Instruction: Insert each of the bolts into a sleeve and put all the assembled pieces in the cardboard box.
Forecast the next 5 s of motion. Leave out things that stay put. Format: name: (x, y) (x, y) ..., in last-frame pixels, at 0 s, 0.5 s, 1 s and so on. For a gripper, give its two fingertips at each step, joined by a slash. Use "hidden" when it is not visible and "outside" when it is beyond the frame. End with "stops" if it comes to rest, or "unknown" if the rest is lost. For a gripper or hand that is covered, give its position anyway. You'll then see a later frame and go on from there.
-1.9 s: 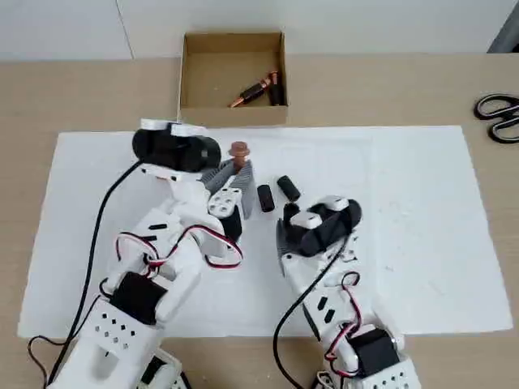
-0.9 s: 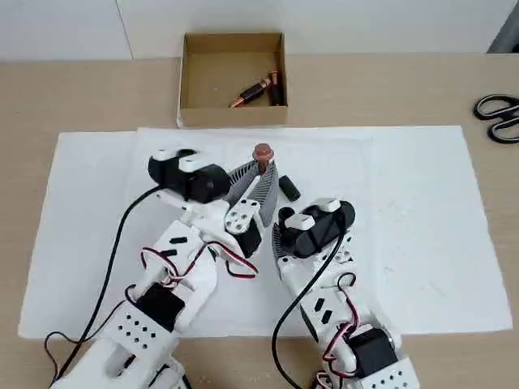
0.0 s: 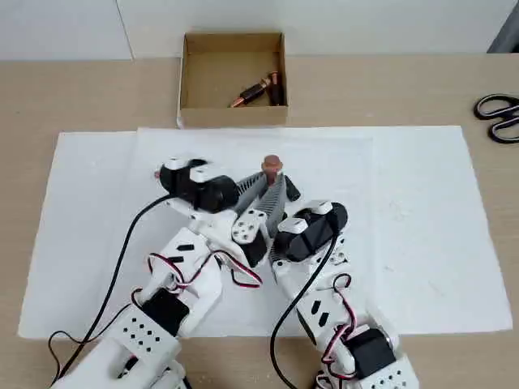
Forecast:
copper bolt: (272, 173) (274, 177) (275, 181) (276, 182) (275, 192) (275, 203) (278, 221) (278, 222) (285, 220) (320, 215) hidden
left gripper: (265, 172)/(282, 173) (267, 175)/(284, 176) (268, 177)/(286, 178) (268, 178)/(286, 180) (268, 188)/(286, 190) (268, 200)/(285, 202) (270, 197)/(298, 206) (242, 169)/(271, 173) (115, 177)/(142, 169) (58, 237)/(78, 236) (58, 237)/(78, 237)
right gripper: (270, 228)/(289, 220) (270, 228)/(289, 220) (270, 228)/(289, 220) (270, 228)/(289, 220) (270, 228)/(289, 220) (270, 228)/(289, 220) (270, 228)/(289, 220) (269, 228)/(289, 220) (274, 225)/(294, 218) (310, 220)/(328, 215) (297, 145)/(315, 140)

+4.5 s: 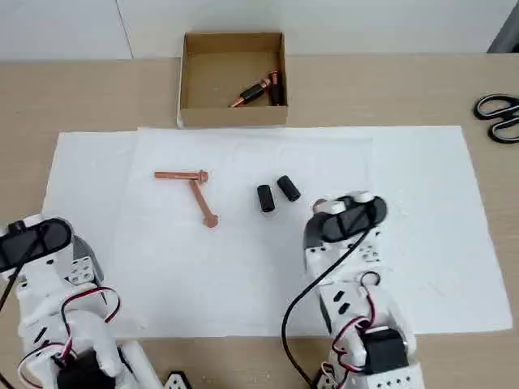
copper bolt: (320, 215) hidden hidden hidden hidden hidden (237, 88) stops
assembled copper bolt with black sleeve: (251, 92) (251, 92) (251, 92) (251, 92) (250, 92) (249, 91) (231, 87) (216, 85) stops
right gripper: (310, 220)/(328, 215) (297, 145)/(315, 140) (284, 71)/(302, 66) (275, 49)/(293, 45) (268, 63)/(287, 59) (261, 78)/(281, 72) (273, 65)/(301, 57) (296, 74)/(333, 65) (312, 142)/(349, 132) (302, 173)/(333, 164) (279, 185)/(305, 174)

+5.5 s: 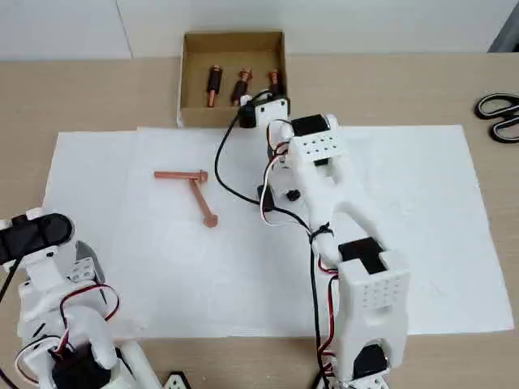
black sleeve: (289, 188) (289, 188) (299, 187) (321, 175) (346, 173) (358, 178) (360, 183) stops
copper bolt: (182, 175) (182, 175) (182, 175) (182, 175) (182, 175) (182, 175) (182, 175) (182, 173) (186, 169) (176, 160) (173, 190)
left gripper: (58, 239)/(79, 240) (58, 239)/(79, 240) (58, 239)/(79, 240) (68, 228)/(86, 231) (121, 185)/(136, 203) (158, 159)/(170, 181) (171, 160)/(181, 179) (180, 165)/(185, 182) (186, 162)/(190, 173) (178, 153)/(184, 165) (170, 180)/(182, 188)
right gripper: (277, 190)/(301, 179) (281, 190)/(295, 182) (291, 188)/(306, 182) (312, 175)/(327, 171) (337, 172)/(353, 169) (350, 176)/(366, 174) (351, 180)/(367, 178) stops

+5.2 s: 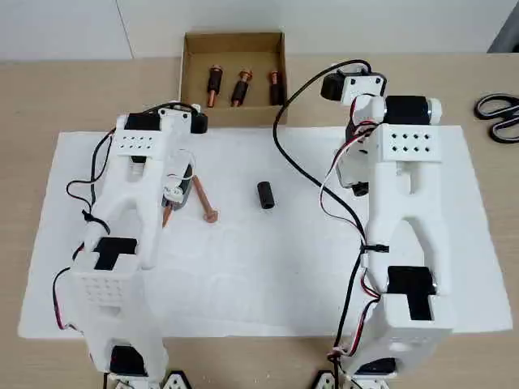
black sleeve: (359, 183) (359, 183) (359, 183) (362, 179) (394, 148) hidden (319, 187) (285, 216) (280, 218) (276, 220) (276, 222)
copper bolt: (171, 202) (174, 209) (172, 208) (162, 170) (126, 166) (126, 160) (177, 135) (213, 141) (238, 151) (258, 162) (256, 173)
left gripper: (167, 191)/(182, 197) (168, 187)/(186, 191) (170, 189)/(183, 193) (160, 152)/(173, 155) (120, 149)/(135, 150) (118, 158)/(137, 158) (169, 130)/(187, 127) (204, 135)/(223, 135) (230, 147)/(249, 147) (250, 159)/(269, 158) (249, 169)/(268, 169)
right gripper: (350, 181)/(367, 178) (350, 181)/(367, 178) (350, 181)/(367, 178) (353, 177)/(370, 174) (381, 152)/(406, 148) (365, 177)/(388, 172) (308, 190)/(328, 186) (273, 216)/(294, 211) (268, 221)/(287, 209) (264, 225)/(280, 208) (264, 227)/(280, 209)

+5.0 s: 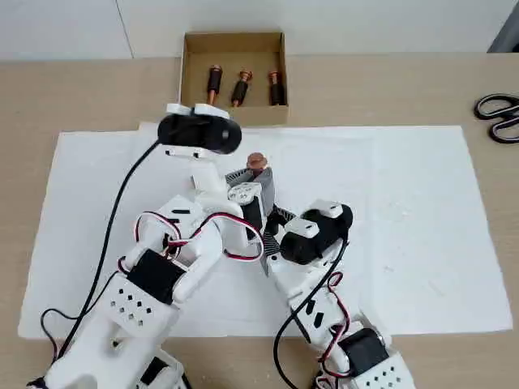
black sleeve: (276, 222) (277, 222) hidden hidden hidden hidden (288, 214) hidden hidden hidden hidden
copper bolt: (256, 173) (267, 185) (271, 201) (272, 202) (274, 199) (280, 203) (286, 207) hidden hidden hidden hidden
left gripper: (249, 169)/(268, 169) (259, 180)/(277, 182) (262, 194)/(285, 199) (263, 193)/(305, 205) (248, 188)/(296, 199) (180, 180)/(238, 179) (111, 172)/(179, 160) (86, 183)/(156, 176) (71, 199)/(142, 202) (56, 215)/(128, 227) (54, 218)/(125, 233)
right gripper: (264, 227)/(280, 209) (267, 228)/(283, 209) (267, 228)/(283, 209) (267, 228)/(283, 209) (267, 226)/(284, 209) (271, 220)/(290, 206) (274, 213)/(296, 204) (272, 168)/(293, 160) (268, 113)/(288, 106) (264, 58)/(282, 52) (259, 59)/(279, 53)

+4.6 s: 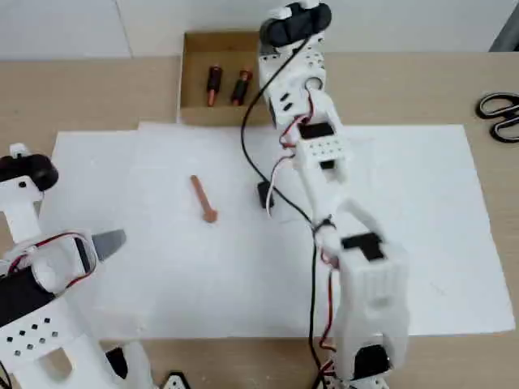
right gripper: (263, 47)/(281, 41) (258, 62)/(278, 56) (253, 78)/(275, 71) (250, 47)/(278, 39) (260, 31)/(292, 22) (274, 54)/(306, 45) (288, 84)/(319, 75) (282, 120)/(311, 110) (275, 157)/(302, 146) (268, 181)/(293, 170) (260, 189)/(284, 179)

